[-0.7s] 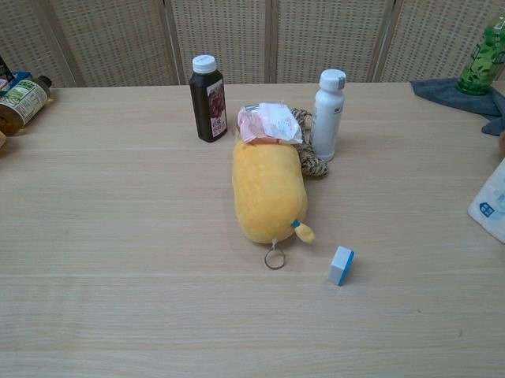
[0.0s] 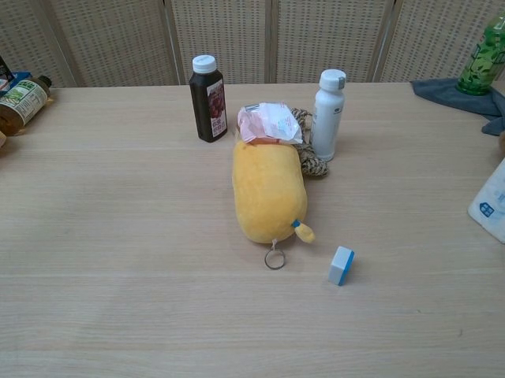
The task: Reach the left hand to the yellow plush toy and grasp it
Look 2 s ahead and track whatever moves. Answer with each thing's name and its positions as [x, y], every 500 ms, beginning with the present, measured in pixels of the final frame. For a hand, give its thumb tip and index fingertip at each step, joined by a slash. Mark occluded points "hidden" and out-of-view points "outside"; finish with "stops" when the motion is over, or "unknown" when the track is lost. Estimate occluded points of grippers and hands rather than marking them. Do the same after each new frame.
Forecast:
yellow plush toy: [269, 190] [269, 190] [269, 190] [265, 190] [260, 172]
left robot hand: outside [102, 177]/[201, 115] [196, 214]/[294, 180] [231, 236]/[301, 217] [246, 219]/[303, 198]

